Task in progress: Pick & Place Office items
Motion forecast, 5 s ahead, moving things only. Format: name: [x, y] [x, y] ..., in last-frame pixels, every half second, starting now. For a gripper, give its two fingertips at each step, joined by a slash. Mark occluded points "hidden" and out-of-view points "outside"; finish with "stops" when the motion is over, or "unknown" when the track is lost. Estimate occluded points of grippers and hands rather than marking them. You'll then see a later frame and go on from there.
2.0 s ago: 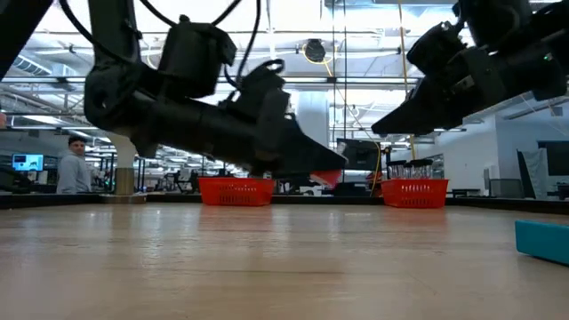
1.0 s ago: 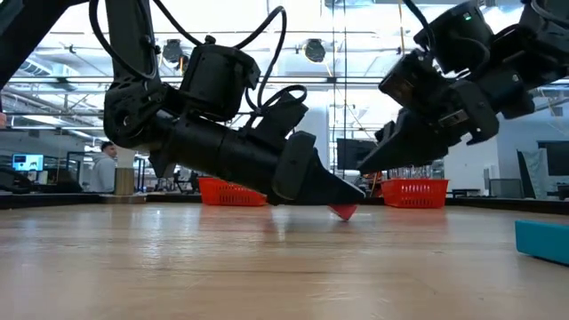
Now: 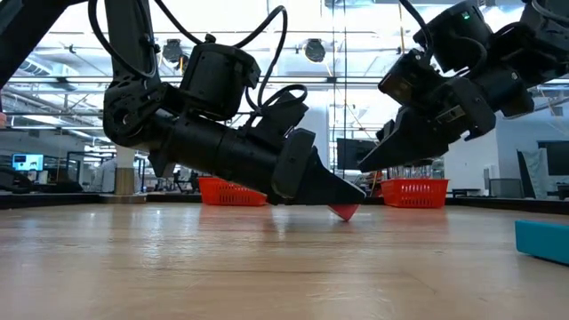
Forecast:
red plug charger: [347, 202] [347, 202] [347, 202] [347, 202] [347, 203] [333, 204] [301, 205] [300, 205] [299, 205] [296, 199] [236, 135]
robot's left gripper: [353, 197]/[361, 197] [354, 197]/[362, 197] [354, 197]/[362, 196] [354, 197]/[362, 196] [355, 198]/[363, 196] [354, 200]/[363, 199] [340, 200]/[351, 201] [295, 171]/[304, 166] [303, 189]/[314, 188] [306, 197]/[312, 197] [242, 113]/[251, 111]
robot's right gripper: [360, 168]/[360, 168] [378, 180]/[378, 180] [359, 173]/[359, 173] [364, 150]/[364, 150] [368, 201]/[368, 201] [359, 197]/[359, 197] [351, 184]/[351, 184] stops

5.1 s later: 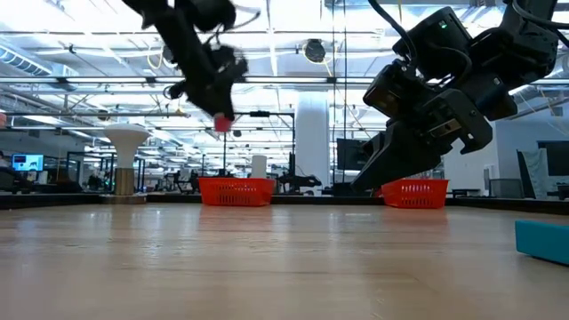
red plug charger: [222, 121] [216, 170] [216, 178] hidden hidden hidden hidden hidden hidden hidden hidden
pink hourglass: [2, 121] [2, 121] [2, 121] [2, 121] [2, 121] [2, 121] [2, 121] [2, 121] [35, 119] [120, 115] [204, 111]
robot's left gripper: [229, 119]/[237, 117] [215, 166]/[224, 166] [218, 174]/[227, 175] [213, 179]/[231, 179] [225, 137]/[230, 136] [196, 103]/[197, 102] [36, 100]/[41, 96] outside outside outside [156, 99]/[166, 90]
robot's right gripper: [353, 187]/[353, 187] [351, 184]/[351, 184] [351, 184]/[351, 184] [351, 184]/[351, 184] [351, 182]/[350, 182] [346, 175]/[346, 175] [346, 174]/[346, 174] [346, 174]/[346, 174] [346, 174]/[346, 174] [347, 174]/[347, 174] [372, 171]/[372, 171]

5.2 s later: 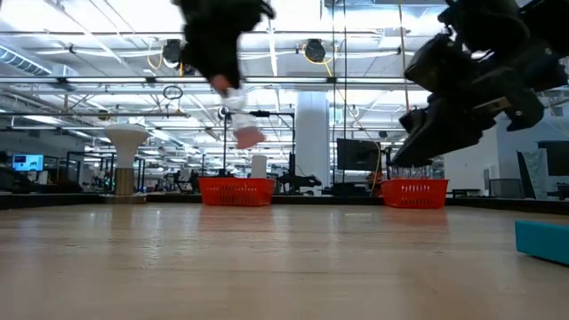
pink hourglass: [237, 109] [314, 160] [322, 177] [321, 180] [321, 180] [321, 180] [321, 180] [321, 180] [321, 180] [336, 174] [372, 160]
robot's left gripper: [220, 97]/[229, 89] [302, 139]/[310, 135] [312, 159]/[320, 156] [313, 154]/[323, 149] [294, 102]/[300, 97] [265, 87]/[266, 82] [231, 103]/[231, 99] stops
robot's right gripper: [393, 164]/[393, 164] [420, 158]/[420, 158] [418, 157]/[418, 157] [418, 157]/[418, 157] [416, 153]/[415, 154] [388, 118]/[387, 123] [347, 90]/[357, 103] [316, 124]/[322, 130] [315, 154]/[319, 156] [311, 138]/[316, 142] [368, 104]/[377, 104]

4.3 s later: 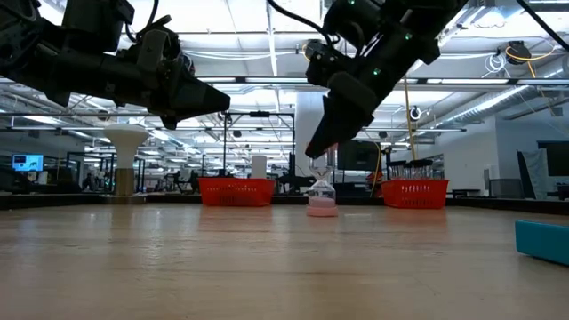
pink hourglass: [322, 180] [357, 166] [393, 152] [402, 164] [401, 179] stops
flat teal box: [547, 242] [547, 242] [547, 242] [547, 242] [547, 242] [547, 242] [547, 242] [547, 242] [547, 242] [547, 242] [492, 215]
robot's left gripper: [231, 103]/[231, 99] [231, 104]/[231, 99] [231, 104]/[231, 99] [231, 104]/[231, 99] [231, 104]/[231, 99] [231, 104]/[231, 99] [231, 104]/[232, 100] [229, 116]/[229, 115] [229, 119]/[229, 118] [229, 119]/[229, 119] [229, 114]/[229, 114]
robot's right gripper: [308, 154]/[311, 156] [351, 104]/[358, 106] [384, 129]/[393, 128] [392, 148]/[402, 147] [392, 162]/[402, 160] [390, 148]/[403, 146] [408, 127]/[410, 127] [433, 131]/[432, 131] outside/[561, 172] outside outside/[540, 223]

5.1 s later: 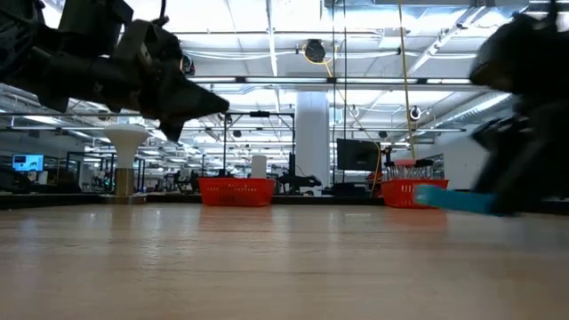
flat teal box: [464, 201] [340, 68] [339, 26] [340, 23] [283, 8] hidden hidden hidden hidden hidden hidden
robot's left gripper: [229, 108]/[229, 108] [265, 58]/[264, 42] [321, 36]/[330, 6] [344, 16]/outside outside [40, 2]/outside outside outside [3, 57]/outside [218, 41]/[218, 41] [210, 83]/[210, 83]
robot's right gripper: [505, 213]/[484, 210] [347, 74]/[344, 87] [344, 30]/[340, 43] [346, 24]/[341, 37] [344, 73]/[339, 90] [347, 117]/[346, 118] [347, 118]/[347, 118] [347, 117]/[347, 117] [346, 118]/[346, 118] [348, 139]/[348, 139] [388, 120]/[388, 120]

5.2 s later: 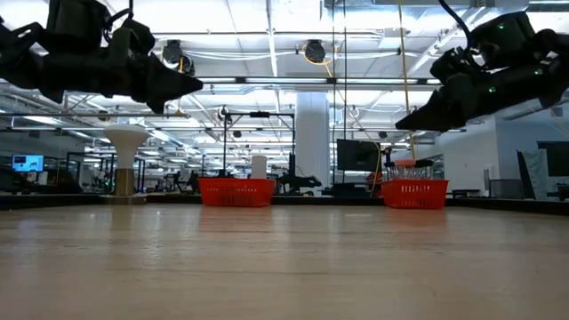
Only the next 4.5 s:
robot's left gripper: [204, 84]/[204, 84] [194, 95]/[194, 95] [179, 95]/[179, 95] [179, 87]/[179, 87] [162, 90]/[162, 89] [152, 94]/[152, 94] stops
robot's right gripper: [395, 122]/[395, 122] [407, 118]/[407, 118] [424, 108]/[424, 108] [431, 100]/[431, 100] [431, 99]/[431, 99] [432, 97]/[432, 97] [432, 96]/[432, 96] [428, 101]/[428, 101] stops

